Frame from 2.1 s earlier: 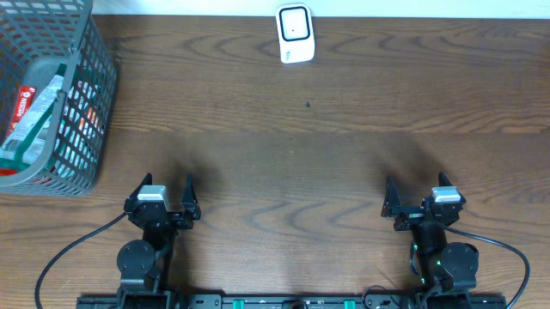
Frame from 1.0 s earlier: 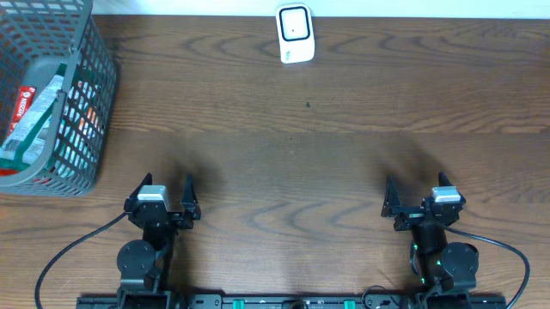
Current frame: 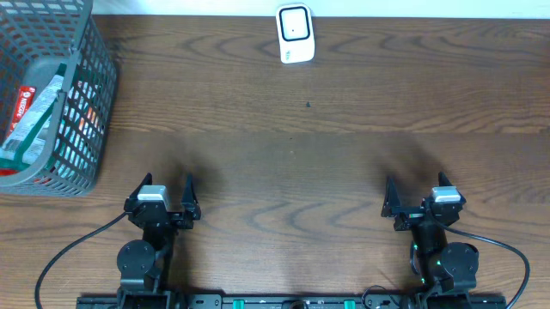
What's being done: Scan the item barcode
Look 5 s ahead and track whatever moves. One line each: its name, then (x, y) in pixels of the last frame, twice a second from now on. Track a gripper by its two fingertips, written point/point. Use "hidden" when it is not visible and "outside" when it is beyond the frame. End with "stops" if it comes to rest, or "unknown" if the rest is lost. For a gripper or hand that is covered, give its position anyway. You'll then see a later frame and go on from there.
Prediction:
robot's left gripper: (152, 177)/(192, 180) (152, 177)/(191, 179) (152, 174)/(195, 182) (125, 123)/(178, 131) (69, 74)/(135, 69) outside/(30, 82) outside/(26, 107) (11, 140)/(57, 127) (22, 146)/(64, 134) (21, 142)/(57, 132) (22, 141)/(52, 132)

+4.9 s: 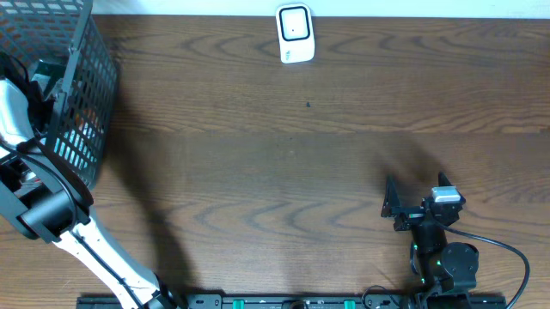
large green 3M packet: (38, 116) (36, 113) (12, 57) hidden (142, 30) (253, 123) (273, 143) (272, 148) (271, 148) (283, 155) (291, 161)
robot's left gripper: (22, 140)/(52, 132) (28, 133)/(30, 133) outside outside (118, 67)/(120, 66) (257, 144)/(259, 144) (281, 163)/(307, 164) (252, 127)/(254, 127) (246, 134)/(247, 135) (257, 157)/(258, 157) (266, 163)/(268, 163)

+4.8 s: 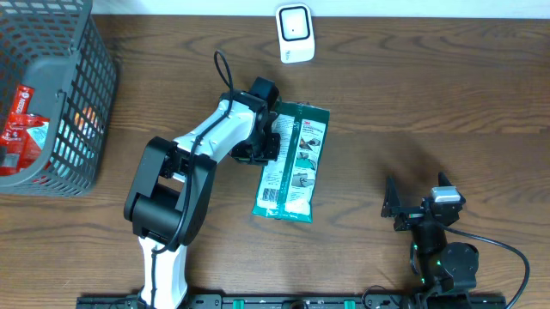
small pale teal packet: (58, 142) (58, 142) (58, 142) (58, 142) (58, 142) (58, 142) (57, 142) (55, 141) (48, 122) (50, 98) (157, 123)
robot's left gripper: (266, 163)/(268, 163) (263, 152)/(274, 152) (110, 80)/(142, 66) outside outside/(29, 115) (26, 161)/(53, 137) (34, 157)/(53, 141) (51, 150)/(54, 147) (27, 126)/(30, 124) (19, 91)/(22, 89) (191, 120)/(194, 119)

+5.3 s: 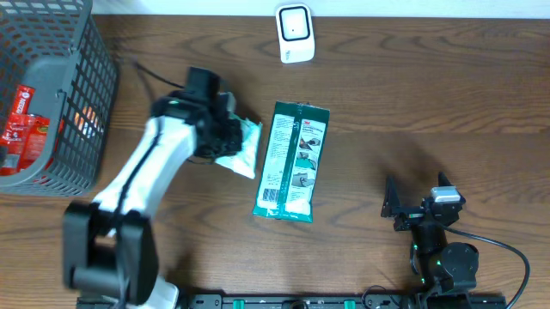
small pale teal packet: (238, 146) (249, 167) stops
robot's left gripper: (238, 145)/(240, 144) (247, 166)/(251, 165) (243, 168)/(270, 166) (252, 158)/(254, 157) (250, 171)/(251, 171) (252, 149)/(255, 149) (182, 122)/(198, 118) (86, 46)/(109, 37) outside/(4, 39) (20, 100)/(52, 77) (58, 122)/(81, 105)

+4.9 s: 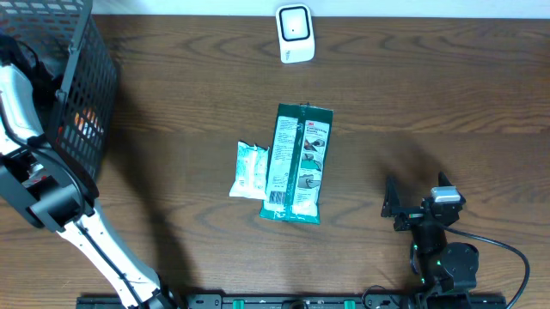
small orange and white packet: (87, 121) (87, 121) (87, 121) (86, 124) (77, 123) (41, 101) (91, 92) (223, 118) (302, 145) hidden hidden
robot's left gripper: (56, 119)/(81, 101) (47, 128)/(67, 116) (60, 121)/(80, 106) (68, 127)/(86, 114) (57, 118)/(63, 113) (18, 91)/(22, 88) (71, 64)/(77, 62) (235, 105)/(240, 105) (316, 137)/(320, 138) (346, 138)/(350, 140) (351, 148)/(354, 152)
robot's right gripper: (390, 177)/(436, 174) (390, 177)/(436, 174) (390, 177)/(436, 174) (390, 177)/(436, 174) (390, 177)/(436, 174) (390, 177)/(436, 174) (391, 177)/(437, 173) (386, 176)/(433, 169) (389, 163)/(437, 155) (403, 127)/(445, 120) (483, 118)/(505, 126)

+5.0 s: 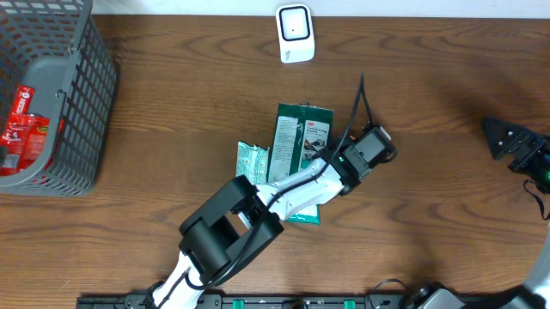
red pouch: (24, 146) (24, 146) (24, 146) (24, 146) (24, 146) (24, 146) (24, 146) (24, 146) (30, 141) (46, 129) (46, 129)
robot's left gripper: (351, 149)/(354, 152) (357, 151)/(367, 167) (356, 148)/(368, 167) (344, 125)/(366, 145) (194, 85)/(226, 88) (14, 65)/(54, 46) outside/(19, 88) outside/(26, 116) (21, 168)/(43, 153) (44, 142)/(62, 119) (10, 128)/(43, 106)
robot's right gripper: (484, 118)/(503, 127) (483, 117)/(495, 131) (483, 117)/(495, 132) (463, 118)/(470, 135) (370, 130)/(395, 142) (361, 138)/(396, 152) stops

